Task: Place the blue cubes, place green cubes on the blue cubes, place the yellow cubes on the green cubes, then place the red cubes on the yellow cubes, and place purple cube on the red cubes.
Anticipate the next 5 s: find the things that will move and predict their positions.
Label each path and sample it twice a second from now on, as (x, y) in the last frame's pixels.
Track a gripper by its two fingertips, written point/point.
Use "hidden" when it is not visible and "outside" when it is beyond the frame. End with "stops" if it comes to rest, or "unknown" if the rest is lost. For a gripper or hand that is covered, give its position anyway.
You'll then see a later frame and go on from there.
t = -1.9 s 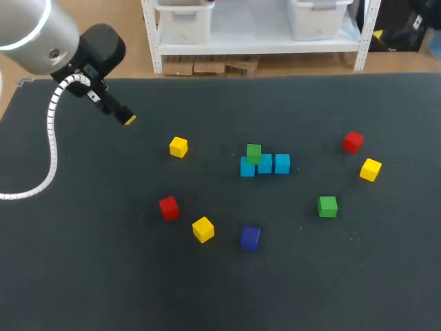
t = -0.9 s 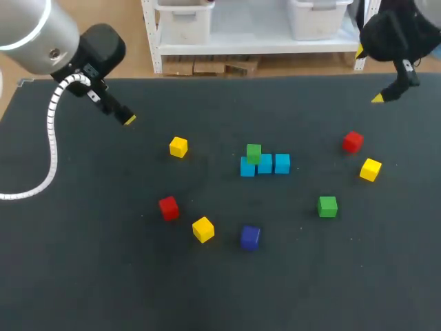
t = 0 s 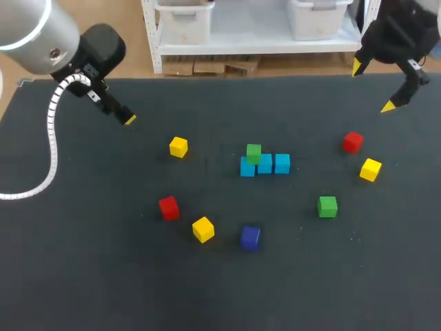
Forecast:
green cube: (327, 207) (327, 207) (327, 207) (327, 207) (327, 207) (327, 207) (327, 207) (328, 208) (333, 205) (337, 200) (338, 199)
robot's right gripper: (383, 109)/(357, 75) (373, 130)/(347, 98) (367, 163)/(343, 134) (372, 189)/(334, 163) (369, 204)/(324, 184) (361, 212)/(316, 196) (352, 214)/(309, 200) (338, 208)/(317, 201) (341, 208)/(326, 202) (353, 204)/(329, 186) (352, 211)/(314, 191)

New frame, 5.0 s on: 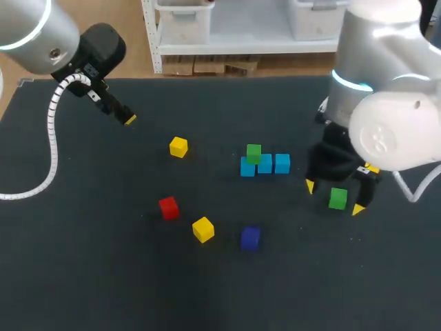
green cube: (338, 199) (338, 199) (338, 199) (338, 199) (341, 197) (339, 187) (337, 175) (333, 172) (333, 165) stops
robot's right gripper: (352, 211)/(314, 191) (360, 206)/(319, 191) (366, 205)/(323, 194) (361, 208)/(322, 199) (350, 206)/(334, 202) (341, 195)/(328, 188) (337, 179)/(328, 171) (328, 176)/(324, 167) (329, 171)/(325, 161) (343, 174)/(325, 148) (347, 178)/(328, 152)

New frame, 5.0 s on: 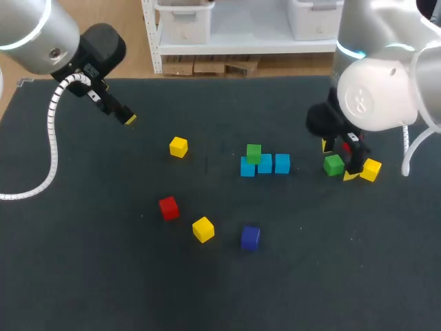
green cube: (333, 165) (333, 166) (324, 163) (314, 159) (300, 154) (292, 146) (290, 148) (289, 150) (284, 150) (278, 149) (276, 151)
robot's right gripper: (347, 178)/(328, 152) (341, 171)/(333, 159) (338, 168)/(333, 159) (320, 163)/(316, 154) (306, 157)/(302, 147) (297, 150)/(294, 140) (297, 150)/(294, 141) (293, 152)/(291, 143) (288, 155)/(287, 146) (282, 153)/(281, 144) (279, 153)/(278, 144)

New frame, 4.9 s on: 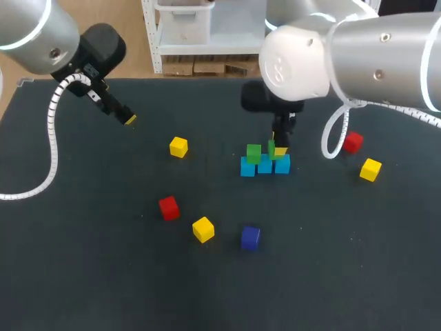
robot's right gripper: (280, 153)/(278, 145) (279, 154)/(277, 145) (280, 155)/(278, 147) (280, 158)/(278, 147) (281, 161)/(277, 136) (300, 153)/(302, 127) (322, 150)/(330, 125) (323, 155)/(330, 128) (324, 155)/(331, 128) (325, 156)/(331, 129) (330, 129)/(345, 105)

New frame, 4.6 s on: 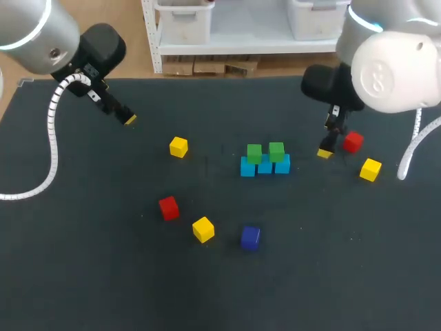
robot's left gripper: (104, 90)/(129, 118) (104, 90)/(129, 118) (104, 90)/(129, 118) (104, 90)/(129, 118) (104, 90)/(129, 118) (104, 90)/(129, 118) (106, 88)/(129, 120) (139, 111)/(151, 151) (146, 152)/(137, 195) (173, 176)/(142, 214) (185, 174)/(150, 207)
robot's right gripper: (324, 154)/(330, 127) (332, 125)/(348, 101) (339, 93)/(359, 71) (354, 67)/(377, 48) (355, 70)/(378, 50) stops

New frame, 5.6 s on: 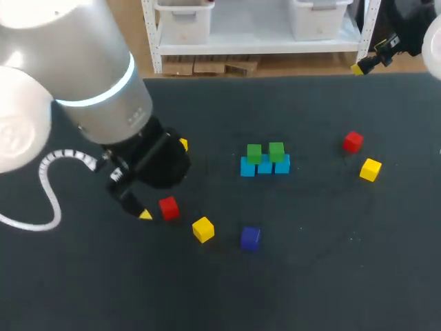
yellow cube: (203, 230) (203, 230) (203, 230) (204, 229) (206, 222) (203, 204) (219, 174) (237, 149) (255, 141) stops
robot's left gripper: (180, 173)/(148, 210) (216, 198)/(183, 230) (224, 205)/(194, 233) (220, 211)/(196, 234) (212, 219)/(202, 228) (200, 191)/(192, 202) (213, 159)/(206, 171) (242, 141)/(234, 151) (259, 134)/(251, 144) (262, 132)/(253, 142) (257, 134)/(249, 144)

